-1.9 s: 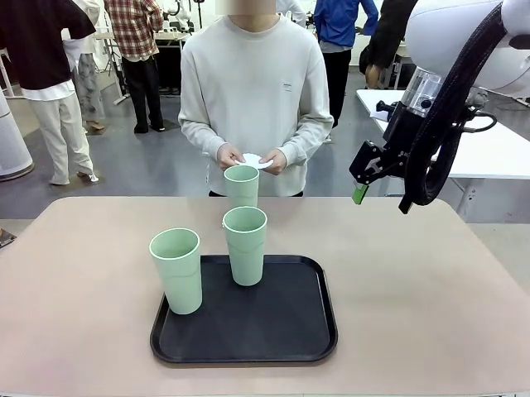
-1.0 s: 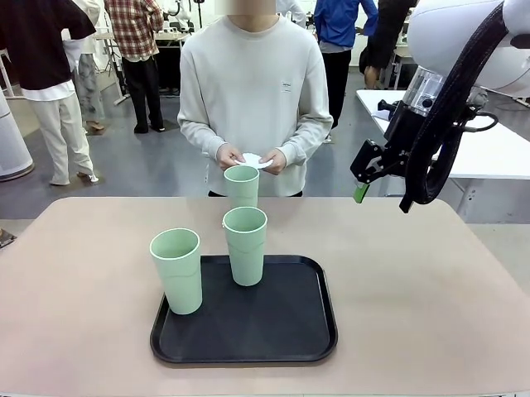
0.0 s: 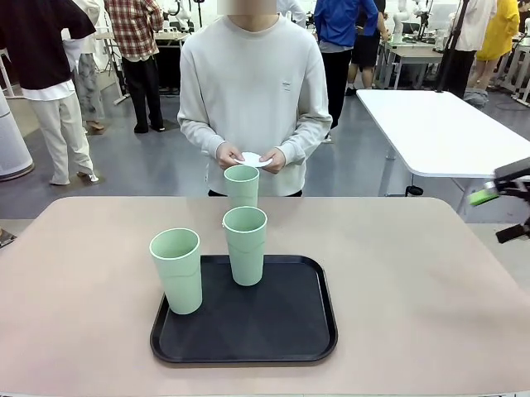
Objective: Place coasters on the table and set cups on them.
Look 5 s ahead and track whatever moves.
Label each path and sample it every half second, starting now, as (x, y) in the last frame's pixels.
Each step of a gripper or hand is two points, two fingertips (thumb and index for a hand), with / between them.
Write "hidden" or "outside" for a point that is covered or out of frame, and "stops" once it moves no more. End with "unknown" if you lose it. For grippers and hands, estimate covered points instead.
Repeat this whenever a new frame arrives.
white scalloped coaster: (252, 160) (252, 159) (251, 159) (229, 170) (173, 196) (117, 222) (94, 232) stops
white scalloped coaster: (256, 160) (256, 160) (256, 160) (256, 160) (256, 158) (257, 156) (252, 157) (235, 161) (234, 161) (238, 160) (251, 160)
hand on the left: (243, 160)/(238, 165) (243, 159)/(238, 164) (242, 159)/(237, 164) (220, 170)/(214, 173) (166, 195)/(157, 194) (112, 220)/(100, 215) (168, 185)/(162, 189) (228, 160)/(228, 167) (225, 160)/(227, 167) (229, 160)/(229, 166) (242, 159)/(241, 164)
hand on the right: (260, 160)/(263, 167) (260, 159)/(263, 166) (262, 159)/(263, 166) (263, 158)/(263, 165) (261, 157)/(261, 163) (259, 155)/(259, 161) (253, 156)/(254, 162) (239, 160)/(243, 165) (238, 160)/(242, 165) (241, 160)/(244, 165) (255, 159)/(257, 165)
robot's left gripper: outside outside outside outside outside outside outside outside outside (60, 216)/(44, 211) (94, 237)/(85, 217)
robot's right gripper: (500, 236)/(476, 200) outside outside stops

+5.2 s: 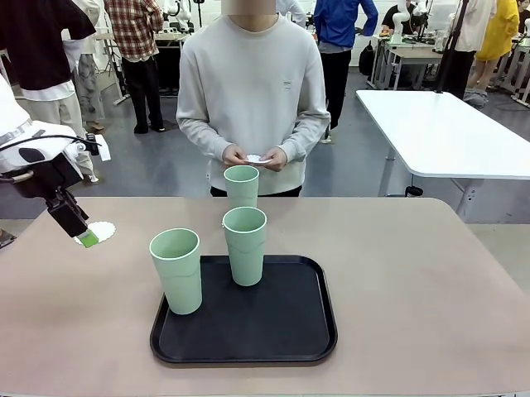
hand on the left: (247, 159)/(246, 164) (248, 159)/(245, 164) (245, 162)/(239, 165) (242, 162)/(237, 166) stops
robot's left gripper: (92, 244)/(85, 222) (93, 241)/(88, 218) (111, 237)/(118, 208) (124, 247)/(133, 217) (122, 249)/(132, 219) (134, 247)/(142, 215) (136, 267)/(146, 238) (137, 277)/(153, 249) (141, 279)/(157, 250) (149, 280)/(165, 252) (155, 283)/(171, 256)

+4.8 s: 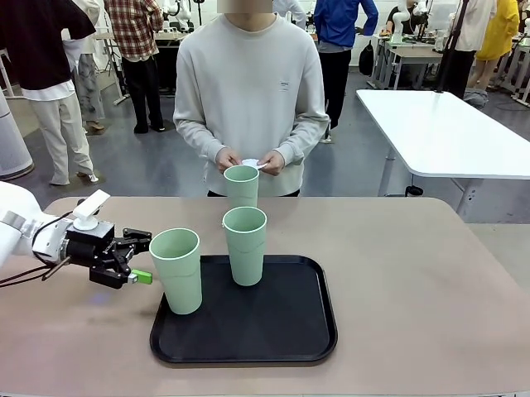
light green plastic cup: (177, 270) (179, 272) (181, 273) (182, 274) (184, 273) (185, 266) (172, 202) (170, 173) (132, 163) (84, 153) (69, 147)
robot's left gripper: (153, 280)/(168, 253) (161, 288)/(178, 260) (169, 295)/(188, 268) (177, 298)/(196, 270) (184, 297)/(201, 272) (194, 289)/(202, 276) (178, 233)/(190, 207) (176, 191)/(184, 170) (153, 187)/(161, 167) (88, 171)/(96, 152) (81, 168)/(86, 150)

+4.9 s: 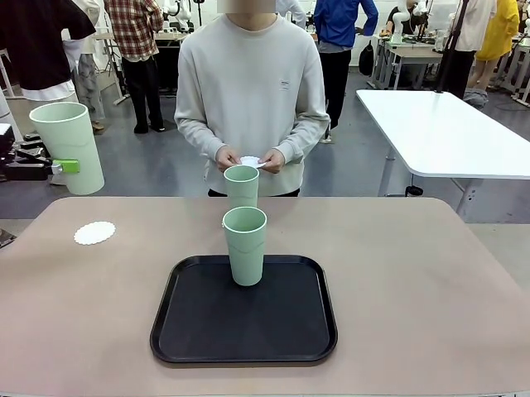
light green plastic cup: (69, 147) (68, 145) (62, 158) (58, 177) (66, 181) (69, 185) (73, 193) (78, 202) (81, 206) stops
robot's left gripper: (80, 167)/(86, 149) (81, 168)/(87, 150) (70, 169)/(76, 153) (66, 192)/(73, 180) (76, 196)/(81, 183) (78, 197)/(82, 184) (82, 212)/(89, 196) (84, 223)/(92, 206) stops

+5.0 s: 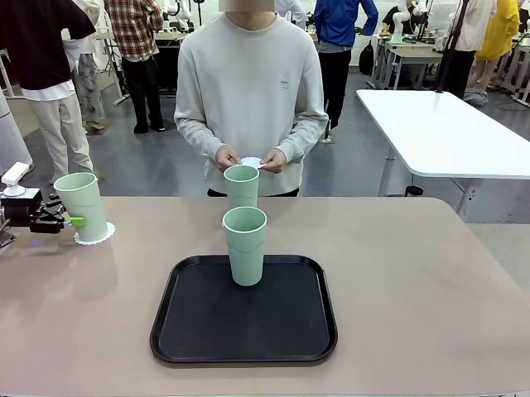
robot's left gripper: (86, 222)/(94, 203) (85, 220)/(94, 203) (84, 223)/(94, 206) (77, 225)/(87, 208) (66, 226)/(76, 209) (35, 206)/(44, 189) (35, 199)/(39, 181) (27, 209)/(30, 194) (27, 220)/(26, 204) (56, 226)/(43, 206) (55, 226)/(42, 206)

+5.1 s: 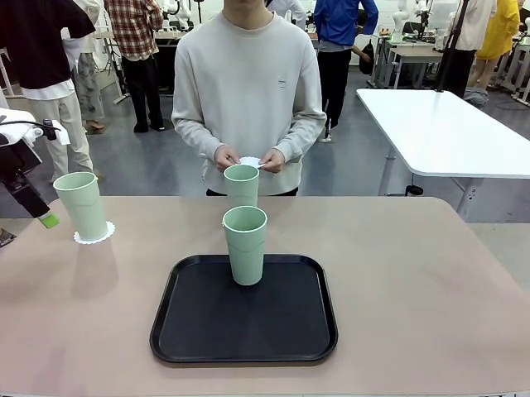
white scalloped coaster: (250, 163) (251, 164) (253, 165) (253, 165) (253, 165) (253, 165) (254, 165) (255, 165) (267, 167) (317, 180) (354, 205)
hand on the left: (238, 162)/(234, 166) (240, 163)/(235, 167) (241, 164)/(236, 168) (241, 164)/(236, 168) (241, 163)/(236, 167) (241, 163)/(236, 167) (242, 164)/(237, 168) (242, 164)/(237, 168) (245, 163)/(240, 167) stops
hand on the right: (259, 163)/(261, 168) (259, 164)/(262, 170) (260, 165)/(263, 170) (260, 165)/(263, 170) (259, 165)/(263, 170) (260, 165)/(263, 171) (261, 165)/(264, 171) (262, 165)/(264, 171) (276, 167)/(276, 173) (317, 172)/(315, 180) (294, 172)/(293, 180)
robot's left gripper: (54, 226)/(41, 206) (55, 227)/(41, 207) (43, 252)/(10, 235) (49, 252)/(17, 240) (44, 219)/(29, 236) outside outside stops

